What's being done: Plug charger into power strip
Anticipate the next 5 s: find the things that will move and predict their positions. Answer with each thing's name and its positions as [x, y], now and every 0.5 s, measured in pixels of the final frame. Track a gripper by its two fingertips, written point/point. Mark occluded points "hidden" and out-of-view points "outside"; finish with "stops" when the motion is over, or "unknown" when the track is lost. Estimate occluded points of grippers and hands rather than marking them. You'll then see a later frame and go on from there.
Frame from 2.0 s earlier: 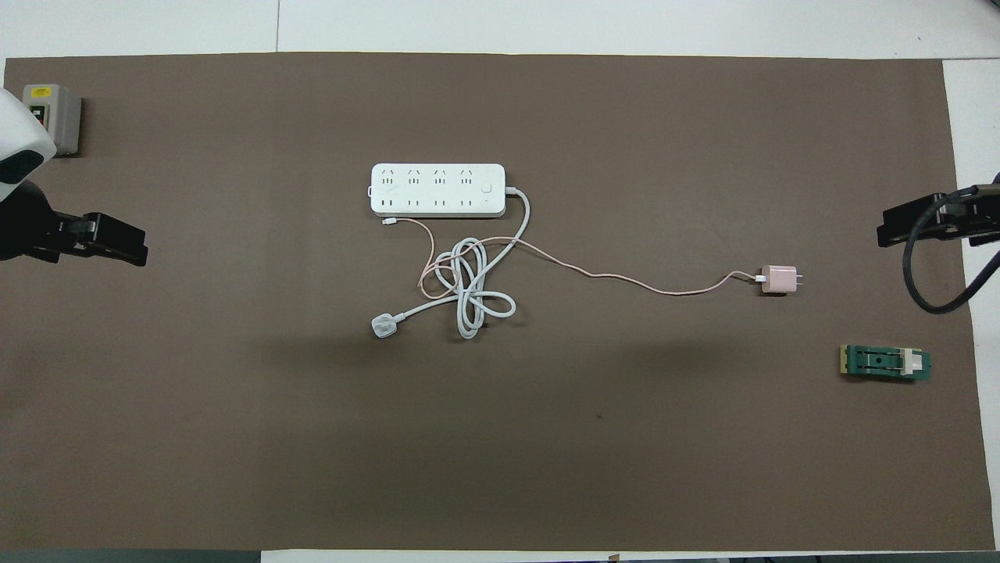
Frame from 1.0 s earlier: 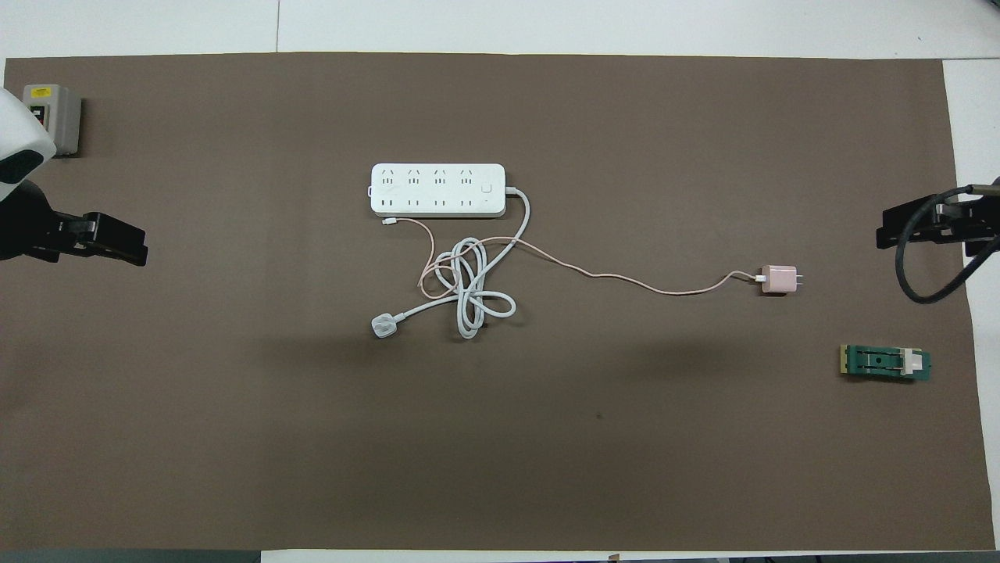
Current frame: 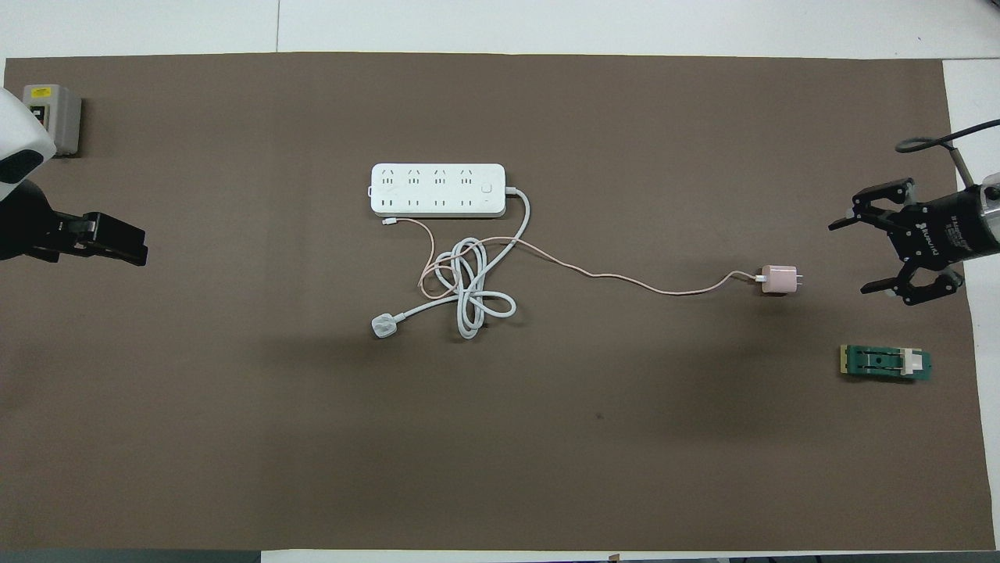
pink charger: [780, 280] [780, 280] [780, 280] [777, 286] [760, 274] [715, 231] [593, 191] [440, 213] [403, 251] [393, 239] [389, 233]
robot's left gripper: [137, 255]/[54, 253] [137, 255]/[54, 253] [129, 255]/[45, 254] [149, 255]/[68, 252] [166, 246]/[109, 261] [194, 239]/[155, 265] [223, 220]/[214, 261] [266, 176]/[276, 224] [295, 178]/[306, 209] [348, 216]/[353, 230] [356, 215]/[372, 233]
robot's right gripper: [845, 296]/[823, 237] [824, 311]/[812, 255] [795, 312]/[787, 258] [779, 301]/[775, 270] [765, 291]/[760, 264] [698, 238]/[693, 207] [570, 208]/[571, 174] [443, 234]/[445, 199] [410, 270]/[411, 236] [395, 255]/[397, 221] [393, 254]/[395, 220]

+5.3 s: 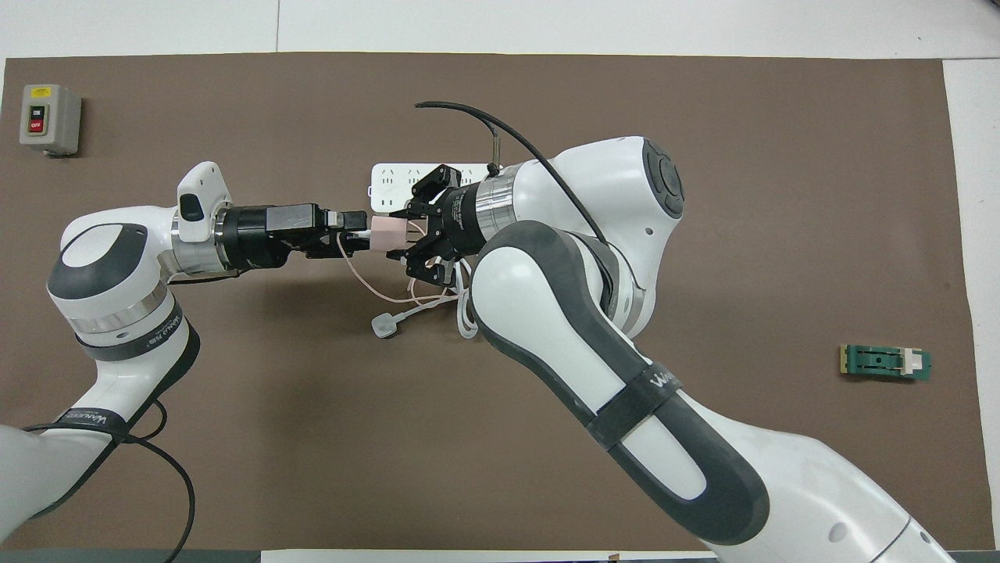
pink charger: [389, 233] [387, 236] [386, 236] [385, 236] [365, 238] [340, 225] [342, 198] [351, 175] [367, 177] hidden hidden
robot's left gripper: [364, 219]/[380, 237] [374, 225]/[388, 242] [387, 232]/[391, 239] [387, 235]/[389, 241] [367, 238]/[365, 243] [342, 230]/[333, 227] [342, 200]/[331, 187] [343, 174]/[338, 156] [369, 186]/[365, 169] stops
robot's right gripper: [393, 253]/[395, 219] [393, 258]/[395, 224] [392, 256]/[394, 221] [391, 257]/[394, 222] [417, 253]/[422, 185] [538, 194]/[544, 125] [662, 199]/[651, 127] [781, 219]/[739, 157] [890, 219]/[816, 195] [946, 244]/[858, 249] [948, 248]/[862, 252]

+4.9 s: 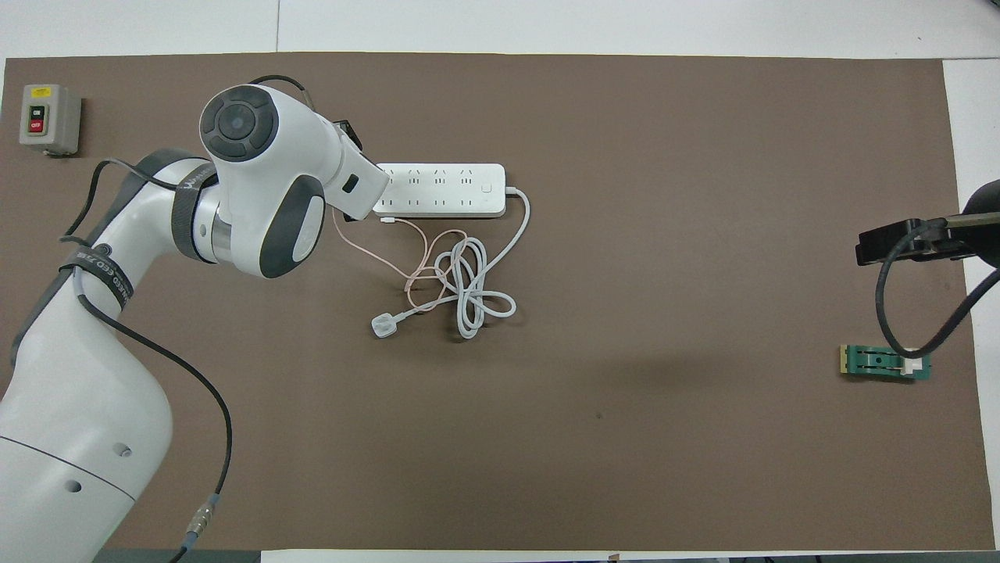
robot's left gripper: [369, 187]/[365, 170] [375, 196]/[372, 179] [379, 197]/[377, 180] [379, 198]/[376, 181] [381, 203]/[379, 186] stops

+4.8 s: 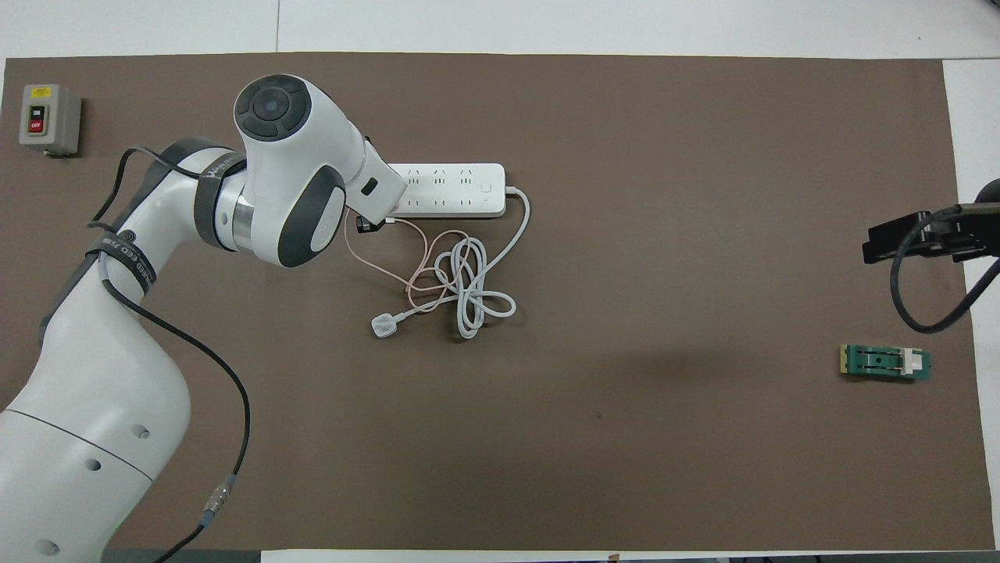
robot's left gripper: [382, 206]/[380, 190] [381, 206]/[380, 190] [382, 206]/[382, 190] [382, 206]/[382, 190] [385, 226]/[387, 183] [354, 197]/[347, 140] [290, 220]/[261, 154] [129, 265]/[67, 220] [117, 249]/[30, 248] [94, 264]/[6, 269] [87, 269]/outside

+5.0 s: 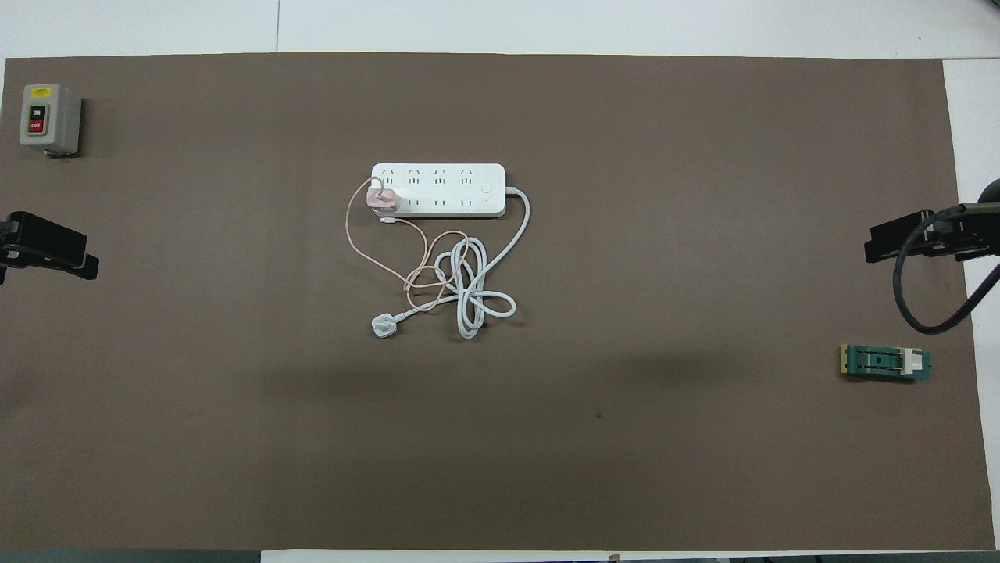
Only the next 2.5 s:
robot's left gripper: [87, 269]/outside [101, 264]/[16, 269] [128, 247]/[47, 251] [139, 249]/[60, 253] [145, 246]/[66, 249] [141, 242]/[62, 245]

